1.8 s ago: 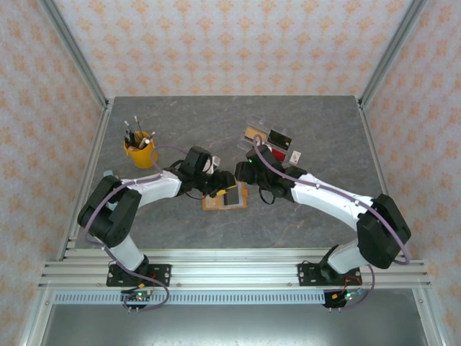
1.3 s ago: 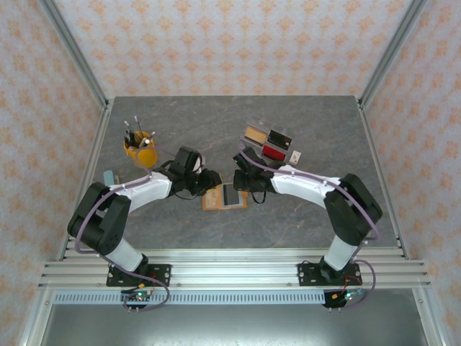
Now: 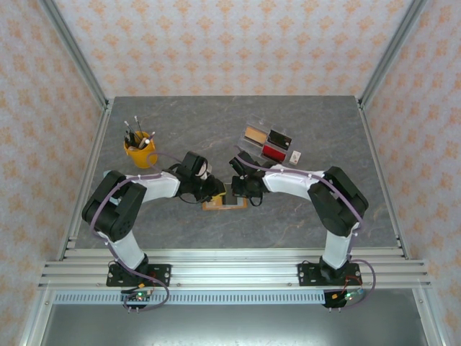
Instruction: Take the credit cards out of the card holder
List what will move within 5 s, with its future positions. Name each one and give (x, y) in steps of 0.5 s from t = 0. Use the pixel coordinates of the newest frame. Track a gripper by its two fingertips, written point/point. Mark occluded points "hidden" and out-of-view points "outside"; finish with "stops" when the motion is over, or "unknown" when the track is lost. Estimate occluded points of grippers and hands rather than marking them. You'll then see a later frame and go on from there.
black credit card: (230, 195) (230, 195) (229, 195) (229, 195) (226, 194) (224, 186) (221, 173) (219, 161) (222, 159) (227, 160) (254, 147)
robot's left gripper: (222, 195)/(225, 193) (223, 195)/(225, 194) (222, 195)/(223, 195) (222, 195)/(222, 194) (220, 194)/(221, 194) (211, 190)/(212, 189) (204, 179)/(204, 178) (211, 162)/(212, 162) (215, 160)/(215, 159) (217, 162)/(218, 161) (188, 178)/(207, 165)
robot's right gripper: (237, 192)/(240, 193) (237, 191)/(240, 192) (241, 190)/(244, 190) (235, 192)/(237, 192) (236, 193)/(238, 193) (236, 192)/(238, 193) (226, 181)/(235, 183) (226, 166)/(235, 174) (225, 155)/(229, 161) (227, 159)/(227, 159) (254, 149)/(254, 149)

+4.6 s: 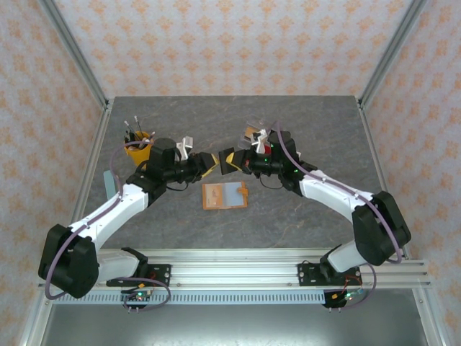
black credit card: (228, 161) (260, 144) (273, 140) (279, 137) (279, 137) (279, 137) (280, 137) (281, 136) (281, 136) (282, 136) hidden
robot's left gripper: (214, 166)/(218, 162) (185, 177)/(205, 164) (183, 181)/(204, 170) (186, 181)/(208, 171) (190, 180)/(211, 171) (190, 181)/(211, 172) (193, 183)/(213, 173) (194, 183)/(214, 174) (195, 183)/(215, 174) (192, 184)/(212, 175) (189, 196)/(209, 186)
robot's right gripper: (228, 160)/(228, 160) (261, 147)/(261, 147) (274, 126)/(274, 126) (286, 128)/(286, 128) (279, 134)/(279, 134) (279, 134)/(279, 134) (280, 134)/(280, 134) (279, 137)/(280, 135) (279, 137)/(281, 133) (282, 128)/(290, 123) (249, 169)/(258, 168)

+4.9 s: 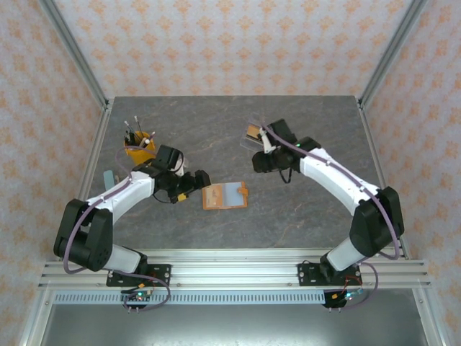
gold credit card: (213, 196) (213, 196) (213, 196) (213, 196) (213, 196) (213, 196) (212, 196) (214, 196) (219, 196) (229, 191) (236, 175)
robot's left gripper: (189, 196)/(208, 185) (196, 194)/(211, 185) (207, 195)/(212, 191) (206, 196)/(209, 194) (205, 197)/(208, 196) (206, 196)/(208, 195) (206, 196)/(209, 194) (205, 196)/(209, 194) (204, 197)/(208, 195) (200, 193)/(210, 186) (210, 180)/(225, 167)
robot's right gripper: (257, 164)/(266, 163) (222, 186)/(229, 187) (221, 191)/(225, 192) (220, 193)/(224, 194) (217, 193)/(220, 194) (217, 194)/(219, 195) (219, 194)/(219, 194) (221, 196)/(222, 196) (225, 197)/(225, 197) (239, 196)/(239, 196) (242, 175)/(242, 175)

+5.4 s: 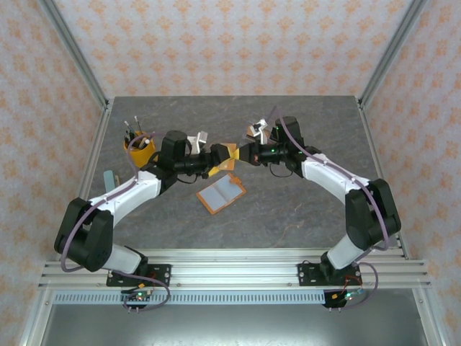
gold credit card: (228, 156) (230, 149) (231, 142) (235, 136) (246, 129) (256, 123) (256, 128) (256, 131) (257, 133) stops
robot's left gripper: (223, 166)/(233, 156) (230, 151)/(231, 150) (233, 143)/(233, 143) (229, 140)/(230, 140) (214, 154)/(224, 143) (167, 166)/(190, 154) (160, 171)/(184, 160) (164, 177)/(187, 166) (166, 179)/(189, 168) stops
robot's right gripper: (234, 156)/(234, 156) (237, 150)/(237, 150) (236, 139)/(237, 143) (233, 142)/(233, 145) (239, 141)/(239, 141) (261, 130)/(261, 130) (263, 132)/(263, 132) (261, 132)/(261, 132) (262, 135)/(262, 135) (262, 134)/(263, 132) (258, 132)/(263, 127)

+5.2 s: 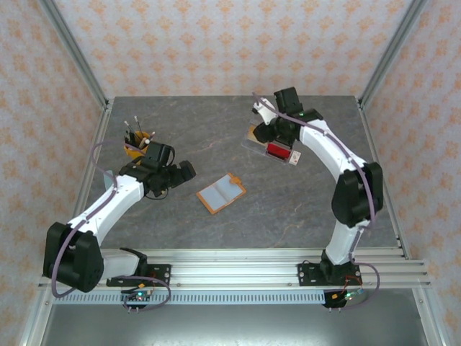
robot's left gripper: (168, 186)/(190, 174) (169, 192)/(189, 178) (192, 202)/(204, 194) (205, 200)/(211, 196) (201, 201)/(208, 196) (198, 200)/(205, 196) (200, 202)/(205, 199) (211, 196)/(211, 196) (204, 187)/(215, 182) (155, 163)/(182, 154) (124, 173)/(152, 162)
robot's right gripper: (256, 134)/(263, 128) (254, 158)/(264, 158) (237, 177)/(246, 178) (234, 180)/(242, 180) (233, 181)/(241, 182) (233, 184)/(239, 185) (234, 185)/(238, 186) (232, 189)/(235, 190) (239, 182)/(249, 184) (285, 140)/(311, 149) (320, 146)/(348, 158)

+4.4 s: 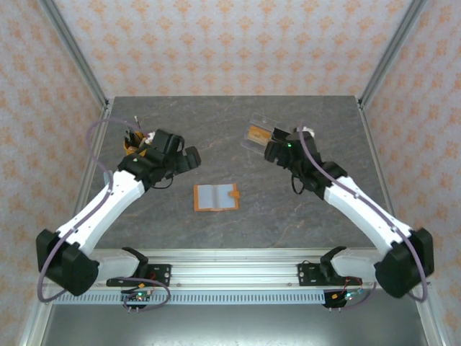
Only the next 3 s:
robot's left gripper: (168, 167)/(194, 158) (126, 170)/(154, 159) (118, 174)/(145, 163) (120, 172)/(146, 164) (132, 164)/(158, 159) (140, 162)/(165, 159) (137, 162)/(162, 159)
robot's right gripper: (272, 148)/(295, 155) (317, 143)/(345, 154) (329, 155)/(354, 168) (323, 157)/(347, 167) (317, 160)/(341, 168) stops

